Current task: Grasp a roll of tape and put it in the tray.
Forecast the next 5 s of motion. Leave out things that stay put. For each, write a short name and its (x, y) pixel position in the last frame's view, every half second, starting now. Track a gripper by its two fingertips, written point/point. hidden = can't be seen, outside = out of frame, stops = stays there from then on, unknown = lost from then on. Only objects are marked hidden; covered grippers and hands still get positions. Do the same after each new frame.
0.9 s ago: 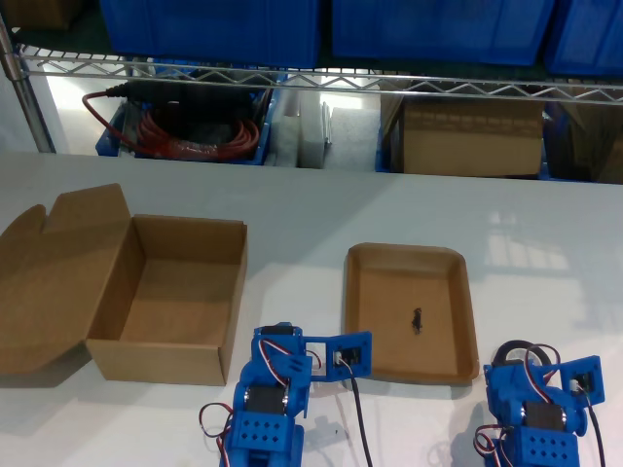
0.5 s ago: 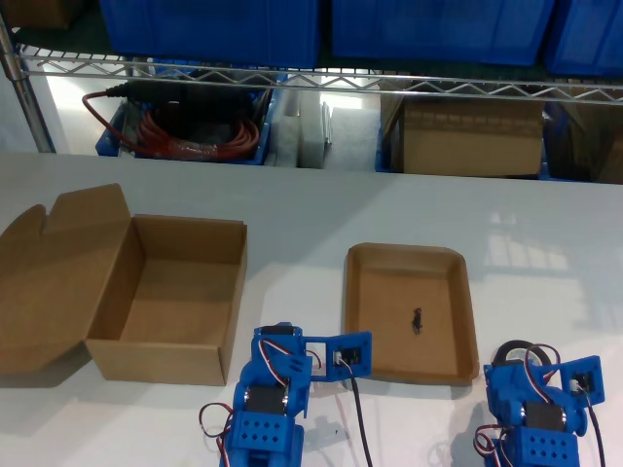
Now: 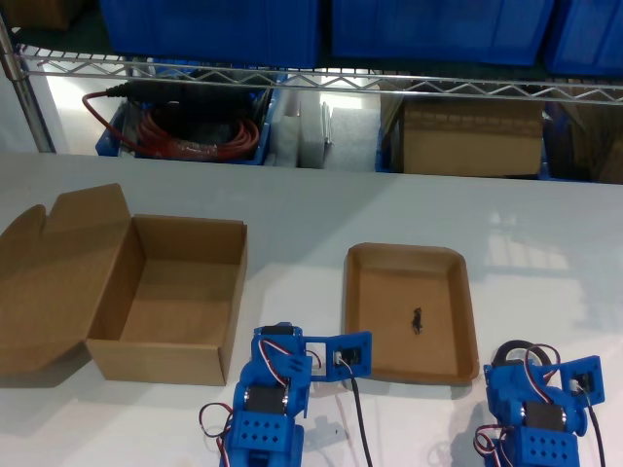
black tape roll: (521, 367) (521, 367) (521, 367) (521, 367) (522, 367) (480, 342) (427, 312) (403, 304) (398, 311) (395, 315) (395, 315)
right gripper: (517, 389)/(506, 389) (535, 377)/(518, 360) (534, 378)/(532, 349) (533, 379)/(545, 338) (529, 366)/(537, 345) (488, 340)/(496, 326) (436, 312)/(448, 300) (448, 312)/(452, 303) (503, 330)/(492, 325) (534, 362)/(518, 360) (532, 394)/(522, 393)

